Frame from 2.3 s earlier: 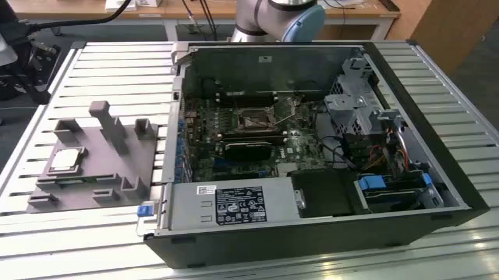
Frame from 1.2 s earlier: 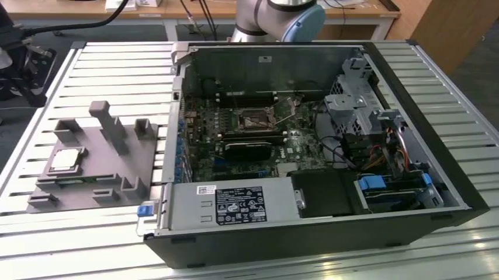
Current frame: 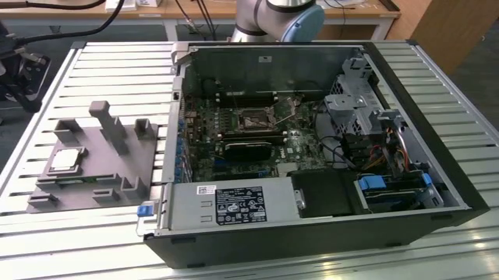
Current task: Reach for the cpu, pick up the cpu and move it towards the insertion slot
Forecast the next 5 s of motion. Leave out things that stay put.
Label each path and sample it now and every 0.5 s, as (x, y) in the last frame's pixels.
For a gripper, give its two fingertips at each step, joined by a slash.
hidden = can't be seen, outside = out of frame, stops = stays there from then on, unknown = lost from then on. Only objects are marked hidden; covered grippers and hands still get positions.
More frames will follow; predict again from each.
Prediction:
gripper: (43, 109)/(42, 109) (44, 111)/(43, 111) (52, 114)/(38, 115) (58, 117)/(35, 119) (63, 121)/(29, 123) (64, 125)/(29, 127) (66, 128)/(29, 130) (69, 131)/(29, 133) (71, 134)/(31, 137) (73, 138)/(34, 140) (75, 141)/(36, 144)

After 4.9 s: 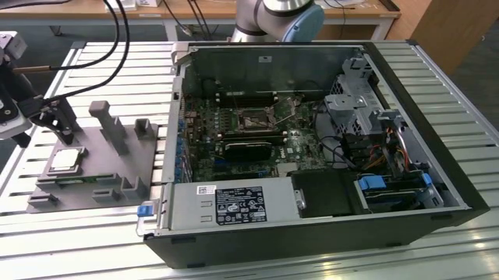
gripper: (75, 140)/(36, 143) (77, 143)/(38, 146) (79, 146)/(41, 149) (80, 149)/(43, 152) (82, 152)/(45, 155) (83, 153)/(46, 156) (84, 154)/(48, 157) (85, 156)/(50, 159) (86, 157)/(51, 160) (84, 157)/(56, 159) (83, 158)/(56, 160)

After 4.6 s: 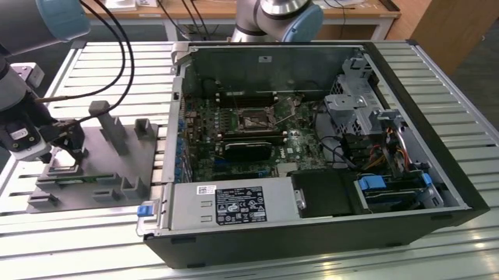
silver square CPU: (66, 159) (66, 159) (65, 159) (65, 159) (65, 159) (64, 158) (62, 155) (61, 153) stops

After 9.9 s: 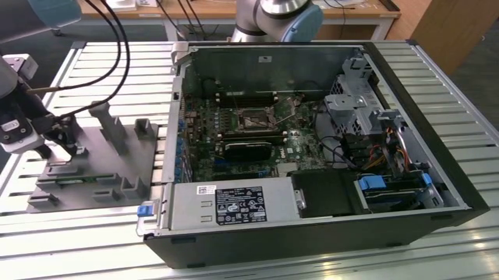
silver square CPU: (58, 150) (56, 147) (54, 146) (53, 145) (52, 143) (51, 142) (48, 141) (65, 151) (71, 156) stops
gripper: (78, 152)/(56, 154) (76, 150)/(53, 152) (75, 148)/(52, 150) (74, 147)/(51, 149) (73, 146)/(49, 148) (71, 144)/(47, 146) (69, 141)/(45, 144) stops

